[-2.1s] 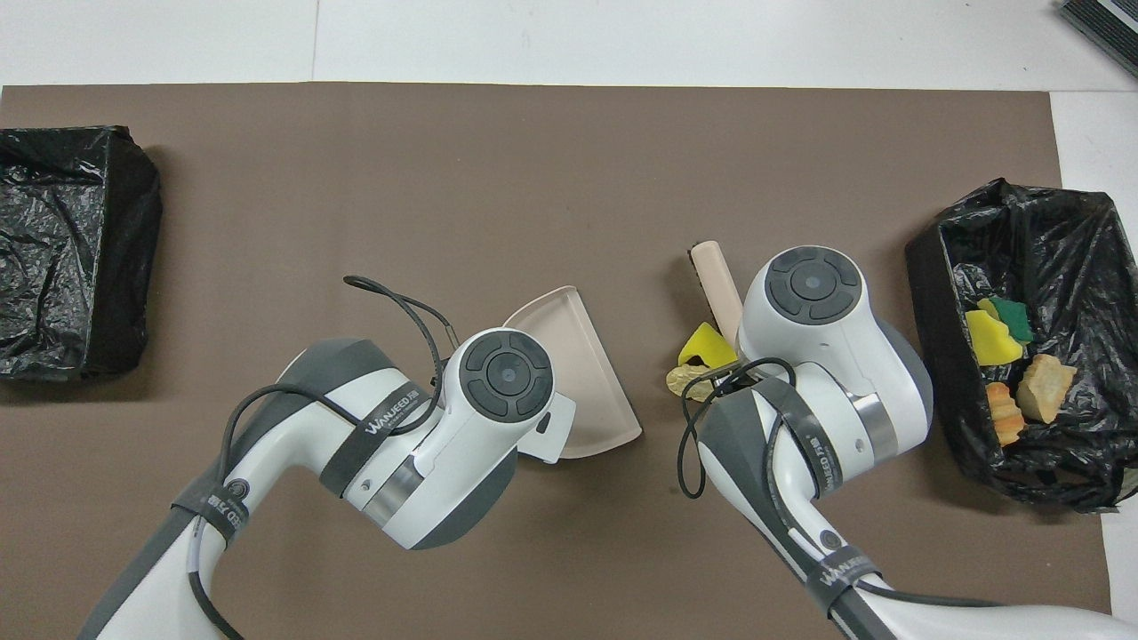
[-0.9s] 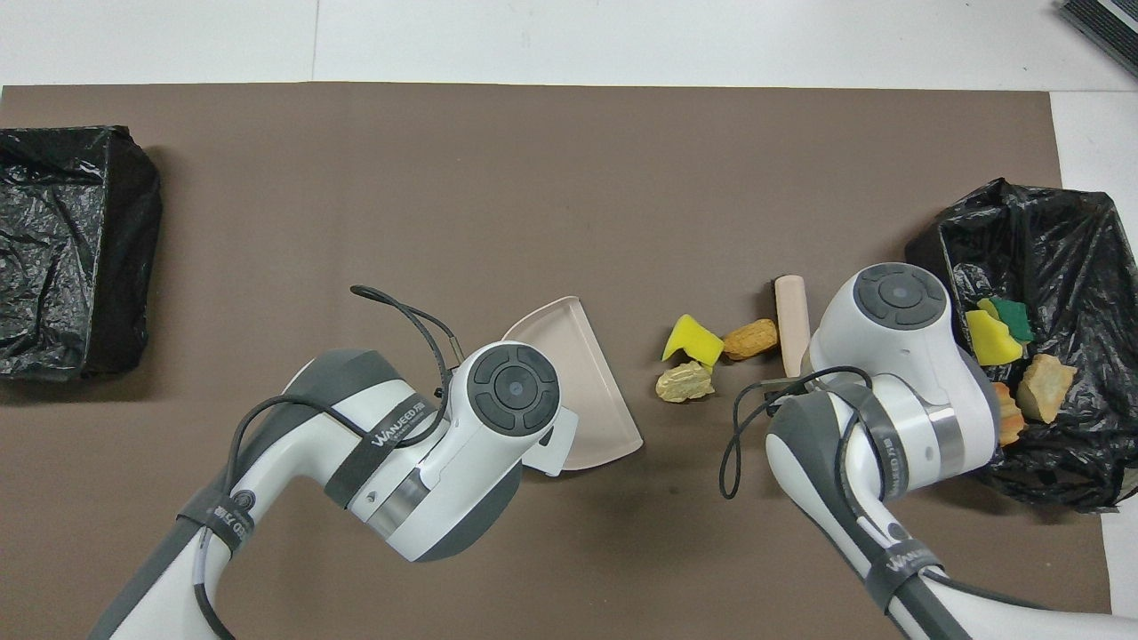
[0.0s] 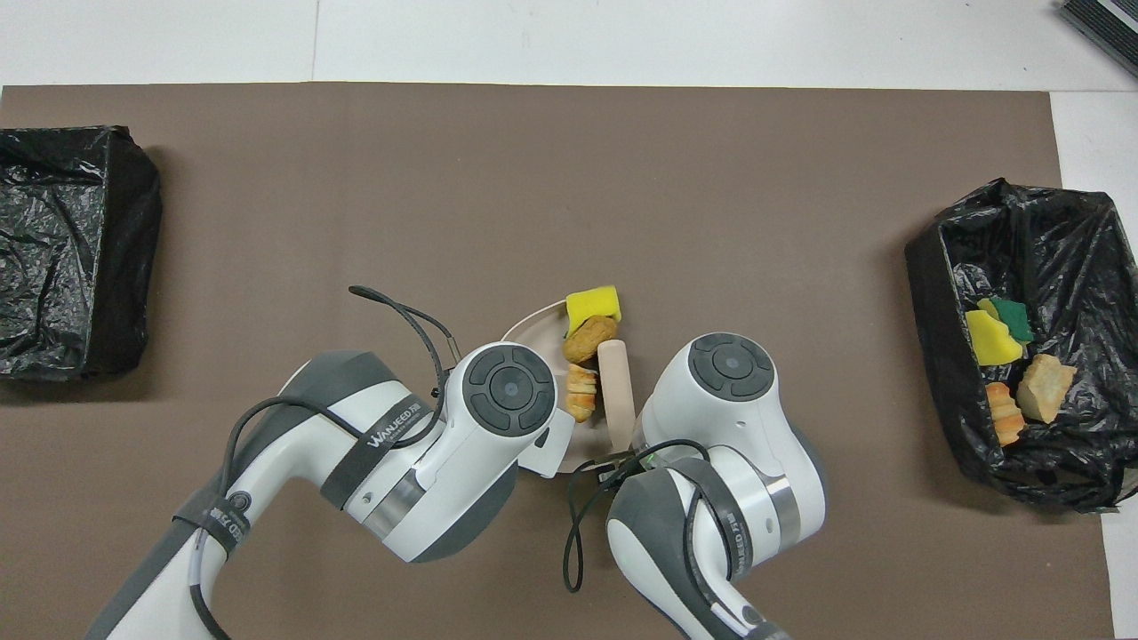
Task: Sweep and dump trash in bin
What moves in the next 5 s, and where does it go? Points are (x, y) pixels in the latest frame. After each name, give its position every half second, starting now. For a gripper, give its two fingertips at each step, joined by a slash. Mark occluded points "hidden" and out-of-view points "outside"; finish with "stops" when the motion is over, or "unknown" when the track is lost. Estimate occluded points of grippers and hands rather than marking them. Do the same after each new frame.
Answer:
beige dustpan: (553, 393) (551, 391) (550, 391) (546, 390) (543, 391) (535, 390) (520, 397) (451, 366) (291, 311) (153, 283) (78, 269)
beige hand brush: (626, 444) (637, 439) (684, 389) (680, 364) (644, 428) (671, 428) (713, 400) (710, 409) (667, 450) (624, 482) (588, 510)
yellow and green sponge piece: (592, 309) (589, 315) (595, 314) (591, 329) (565, 384) (566, 405) (546, 411) (485, 383) (324, 328) (187, 299) (140, 292)
brown oval nugget: (590, 336) (560, 339) (560, 336) (558, 336) hidden (533, 378) (514, 376) (450, 343) (285, 294) (147, 268) (101, 261)
striped croissant piece: (580, 391) (557, 387) (555, 386) (551, 386) hidden (537, 432) (513, 435) (444, 403) (290, 357) (160, 332) (117, 325)
robot's left gripper: (468, 439)/(460, 418) (467, 436)/(459, 414) (467, 436)/(459, 414) (463, 434)/(456, 413) (459, 436)/(451, 414) (453, 431)/(446, 410) (432, 414)/(430, 392) (355, 375)/(356, 351) (169, 339)/(165, 314) outside outside
robot's right gripper: (642, 488)/(625, 490) (658, 495)/(640, 502) (730, 422)/(714, 432) (707, 384)/(693, 394) (680, 460)/(667, 474) (708, 452)/(694, 464) (747, 430)/(731, 441) (728, 451)/(709, 457) (676, 499)/(656, 503) (604, 559)/(584, 559) (557, 595)/(538, 596)

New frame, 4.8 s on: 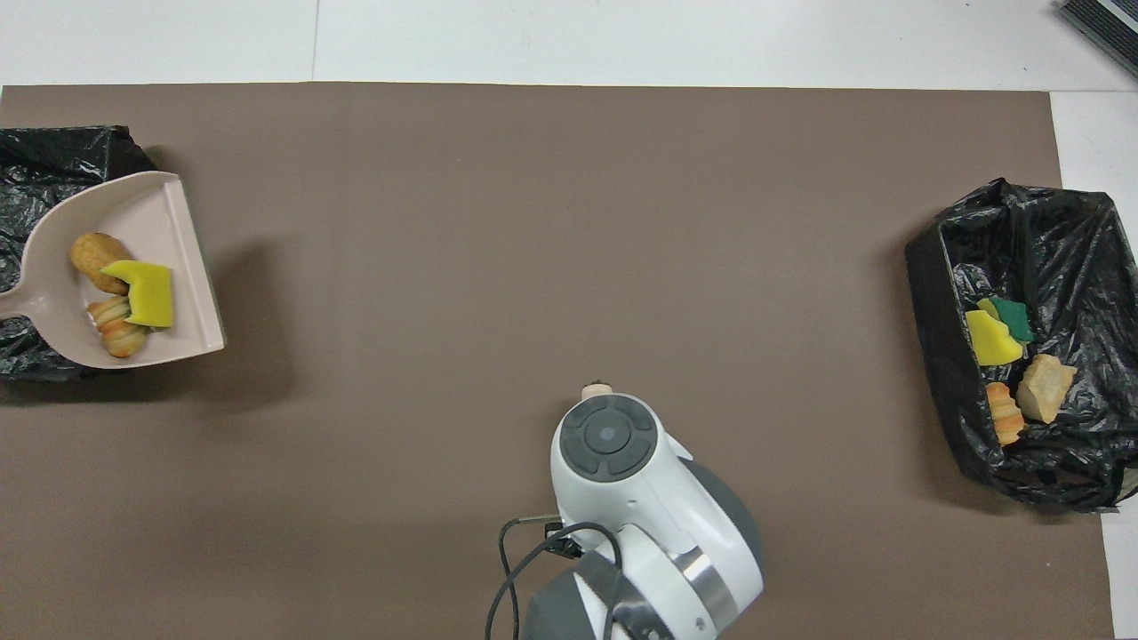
beige dustpan: (107, 276) (41, 261) (0, 255) hidden (0, 256) (82, 243) (263, 247) (393, 242) (477, 271) (533, 295) (537, 302)
beige hand brush: (606, 494) (564, 532) (537, 555) stops
yellow and green sponge piece: (140, 292) hidden hidden (29, 309) (53, 324) stops
brown oval nugget: (101, 261) hidden hidden (44, 252) (48, 259) (50, 261) hidden hidden hidden (50, 261) (50, 261)
striped croissant piece: (117, 325) hidden hidden hidden (18, 322) (18, 322) (18, 322) hidden hidden (18, 322) (18, 322)
robot's left gripper: outside outside outside outside outside outside (168, 283)/(160, 261) (367, 318)/(347, 304) (503, 340)/(480, 337) (539, 370)/(517, 369) (513, 351)/(446, 351)
robot's right gripper: (577, 579)/(558, 579) (550, 613)/(531, 614) (592, 553)/(530, 550) (695, 441)/(621, 445) (801, 367)/(728, 383) (926, 312)/(852, 330) (1081, 294)/(991, 302) outside/(1052, 334) outside/(1039, 343) (1113, 326)/(1013, 312) (1114, 322)/(1014, 308)

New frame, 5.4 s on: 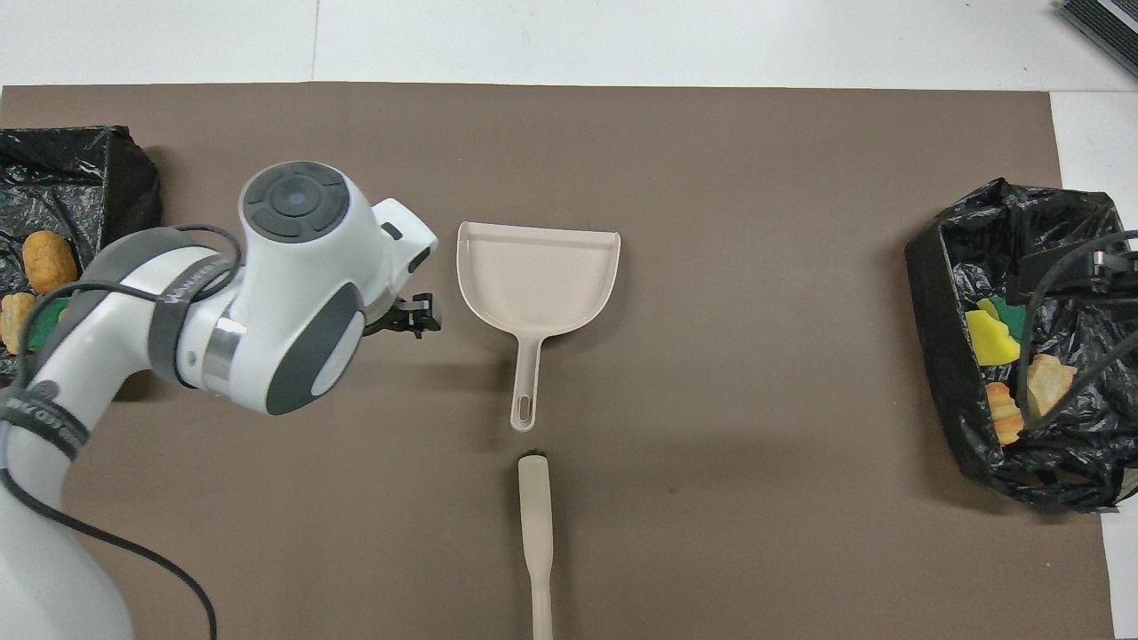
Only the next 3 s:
robot's left gripper: (402, 328)/(329, 330) (232, 345)/(147, 336) (124, 349)/(18, 333) (90, 313)/outside (78, 325)/outside (72, 317)/outside (74, 316)/outside

